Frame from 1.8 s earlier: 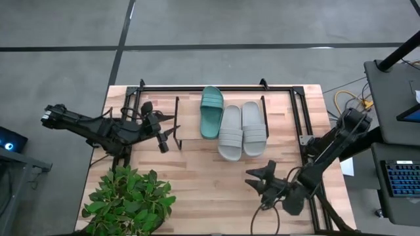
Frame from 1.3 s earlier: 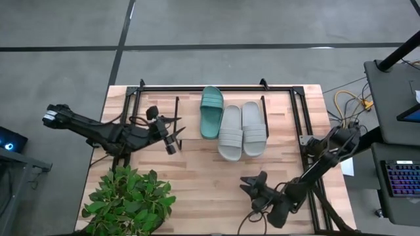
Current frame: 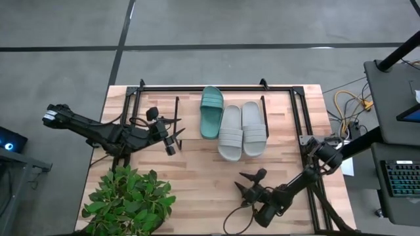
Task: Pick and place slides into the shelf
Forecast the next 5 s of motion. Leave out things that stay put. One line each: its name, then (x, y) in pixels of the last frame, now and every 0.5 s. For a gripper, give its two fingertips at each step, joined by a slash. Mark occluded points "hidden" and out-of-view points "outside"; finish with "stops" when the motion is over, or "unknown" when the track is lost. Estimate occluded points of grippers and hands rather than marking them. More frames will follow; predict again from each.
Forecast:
teal slide sandal: hidden hidden hidden hidden hidden hidden hidden (235, 157) (239, 178) (234, 179) (231, 177)
robot's right gripper: (235, 181)/(239, 173) (233, 169)/(238, 162) (235, 166)/(238, 160) (234, 166)/(237, 158) (231, 159)/(235, 152) (230, 155)/(235, 148) (232, 154)/(233, 152) (232, 169)/(232, 168) (240, 196)/(240, 195) (244, 194)/(244, 193) (241, 198)/(241, 197)

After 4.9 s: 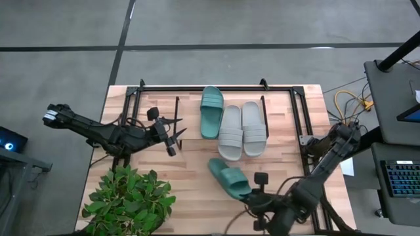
teal slide sandal: (230, 179) (232, 170) (234, 168) (219, 179) (217, 179) (216, 178) (214, 179) (212, 181) (211, 183) (213, 164) (222, 116)
robot's left gripper: (183, 119)/(186, 127) (186, 131)/(187, 140) (184, 134)/(184, 144) (183, 141)/(182, 151) (182, 147)/(181, 157) (186, 145)/(184, 155) (184, 144)/(183, 155) (183, 154)/(180, 164) (188, 161)/(184, 170) (187, 162)/(186, 164) (194, 135)/(194, 138)
robot's right gripper: (240, 198)/(240, 197) (250, 196)/(250, 195) (254, 195)/(254, 194) (248, 207)/(248, 205) (244, 207)/(244, 205) (241, 208)/(240, 206) (240, 208)/(240, 207) (240, 209)/(240, 207) (240, 207)/(239, 206) (239, 207)/(239, 205) (262, 181)/(264, 176)

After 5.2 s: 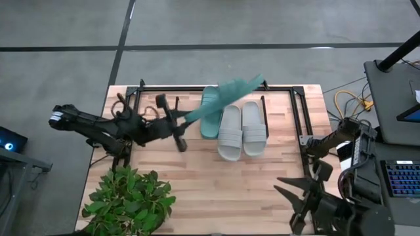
teal slide sandal: (225, 97) (222, 85) (219, 88) (219, 92) (210, 90) (203, 90) (203, 90) (202, 87) (202, 87) (201, 83) (200, 79)
robot's left gripper: (199, 116)/(200, 119) (209, 103)/(210, 104) (209, 108)/(210, 110) (211, 113)/(212, 115) (205, 108)/(206, 109) (194, 110)/(195, 111) (194, 110)/(196, 111) (194, 108)/(195, 109) (194, 106)/(195, 107) (193, 103)/(194, 104) (194, 98)/(195, 99)
robot's right gripper: (273, 184)/(276, 178) (286, 196)/(287, 193) (283, 193)/(284, 190) (281, 193)/(282, 191) (281, 193)/(282, 190) (281, 193)/(282, 190) (269, 150)/(271, 147) (275, 108)/(281, 97) (264, 93)/(265, 82) (231, 56)/(233, 51) (218, 55)/(220, 54)

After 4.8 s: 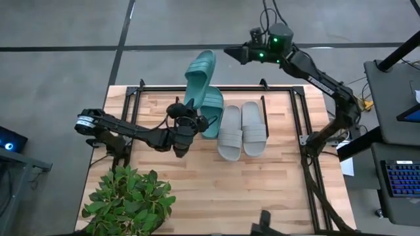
robot's left gripper: (192, 99)/(194, 100) (194, 97)/(195, 98) (194, 95)/(195, 96) (194, 94)/(195, 95) (197, 93)/(198, 95) (198, 94)/(199, 95) (198, 94)/(199, 95) (198, 92)/(201, 96) (199, 96)/(202, 100) (200, 101)/(202, 106) (193, 100)/(196, 104)
robot's right gripper: (224, 51)/(226, 49) (218, 51)/(220, 50) (217, 53)/(220, 52) (215, 51)/(218, 50) (214, 52)/(216, 51) (213, 52)/(214, 52) (212, 51)/(213, 51) (212, 51)/(212, 51) (210, 54)/(210, 54) (211, 50)/(211, 49) (211, 50)/(211, 50)

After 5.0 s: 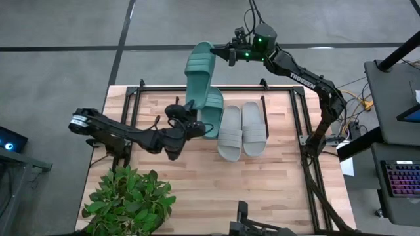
teal slide sandal: (199, 75) (202, 75) (203, 77) (201, 82) (197, 88) (195, 89) (194, 85) (194, 79) stops
robot's left gripper: (193, 100)/(196, 104) (190, 104)/(193, 108) (184, 103)/(188, 108) (164, 89)/(169, 94) (154, 84)/(160, 89) (158, 86)/(164, 91) (177, 103)/(181, 108) (188, 122)/(190, 126) (190, 121)/(191, 125) (189, 111)/(190, 115) (189, 106)/(190, 110)
robot's right gripper: (211, 50)/(211, 50) (211, 49)/(211, 49) (212, 48)/(213, 48) (209, 55)/(209, 55) (206, 62)/(206, 62) (202, 69)/(202, 69) (205, 60)/(205, 60) (207, 54)/(207, 54) (207, 52)/(207, 52) (207, 53)/(207, 53) (205, 57)/(205, 57)

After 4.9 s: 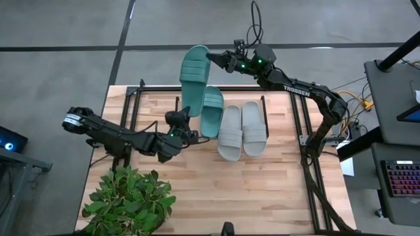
teal slide sandal: (195, 80) (195, 82) (194, 83) (195, 85) (196, 87) (197, 89) (195, 92) (196, 96) (197, 100) (194, 98) (187, 90)
robot's left gripper: (189, 106)/(190, 110) (189, 106)/(190, 109) (188, 108)/(188, 109) (186, 108)/(187, 109) (186, 110)/(187, 111) (191, 113)/(192, 114) (191, 116)/(192, 117) (197, 123)/(198, 125) (195, 127)/(195, 128) (189, 123)/(190, 124) (178, 112)/(179, 113)
robot's right gripper: (206, 56)/(206, 56) (204, 61)/(204, 60) (204, 62)/(204, 62) (209, 57)/(208, 56) (217, 48)/(217, 46) (233, 54)/(232, 52) (248, 62)/(248, 59) (242, 65)/(242, 63) (236, 70)/(236, 68) stops

